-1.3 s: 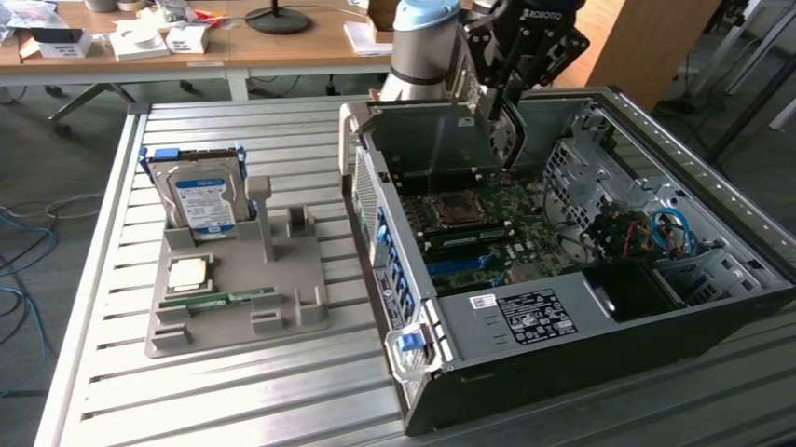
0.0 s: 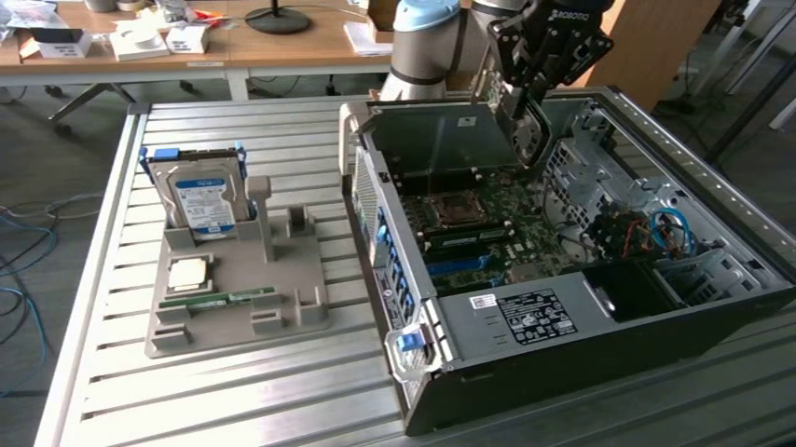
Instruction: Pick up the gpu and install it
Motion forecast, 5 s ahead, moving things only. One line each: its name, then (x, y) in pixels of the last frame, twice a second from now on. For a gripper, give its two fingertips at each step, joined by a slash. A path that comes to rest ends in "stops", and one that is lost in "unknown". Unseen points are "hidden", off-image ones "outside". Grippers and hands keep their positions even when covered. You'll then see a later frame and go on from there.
green graphics card with black fan: (520, 119) (523, 119) (526, 118) (530, 118) (531, 118) (536, 117) (544, 117) (547, 116) stops
gripper: (526, 111)/(513, 111) (526, 111)/(513, 111) (532, 110)/(519, 110) (537, 110)/(524, 110) (538, 110)/(525, 110) (542, 109)/(530, 109) (552, 108)/(539, 109) (556, 108)/(544, 108) stops

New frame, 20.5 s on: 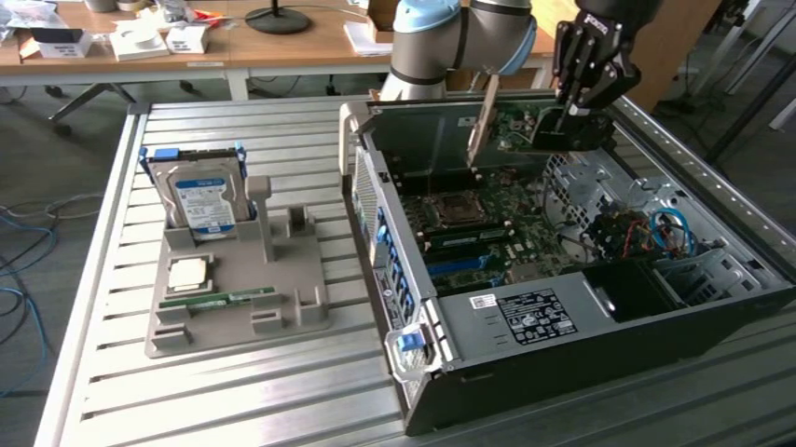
green graphics card with black fan: (541, 127) (540, 128) (539, 130) (539, 132) (538, 133) (537, 135) (536, 137) (535, 139) (534, 142) (533, 145) (532, 149)
gripper: (559, 119)/(565, 127) (558, 121)/(564, 129) (557, 122)/(563, 131) (555, 124)/(561, 132) (554, 126)/(560, 134) (554, 126)/(560, 134) (553, 126)/(559, 135) (551, 129)/(557, 137) (553, 131)/(559, 139) (555, 135)/(561, 143) (553, 139)/(559, 147)

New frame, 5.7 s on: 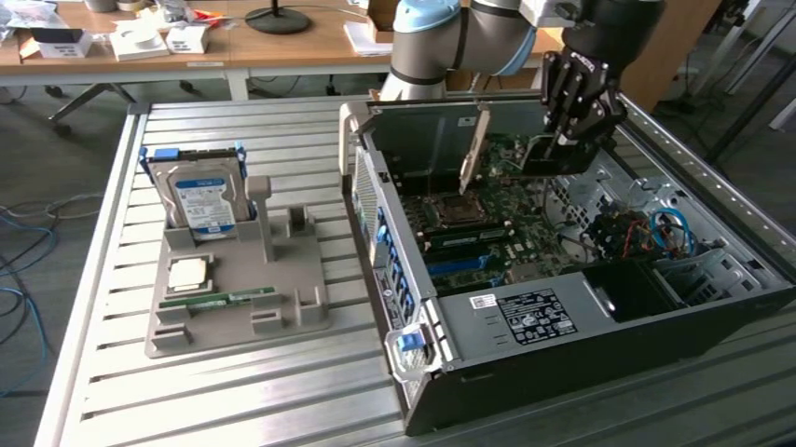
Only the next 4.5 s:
green graphics card with black fan: (531, 154) (528, 158) (524, 162) (522, 166) (520, 169) (519, 171) (518, 173) (516, 176) (518, 180) (519, 183)
gripper: (548, 146)/(554, 155) (544, 151)/(550, 160) (541, 155)/(546, 164) (538, 158)/(544, 167) (536, 161)/(542, 170) (535, 163)/(540, 172) (533, 165)/(539, 174) (532, 168)/(538, 177) (535, 171)/(540, 181) (537, 175)/(542, 184)

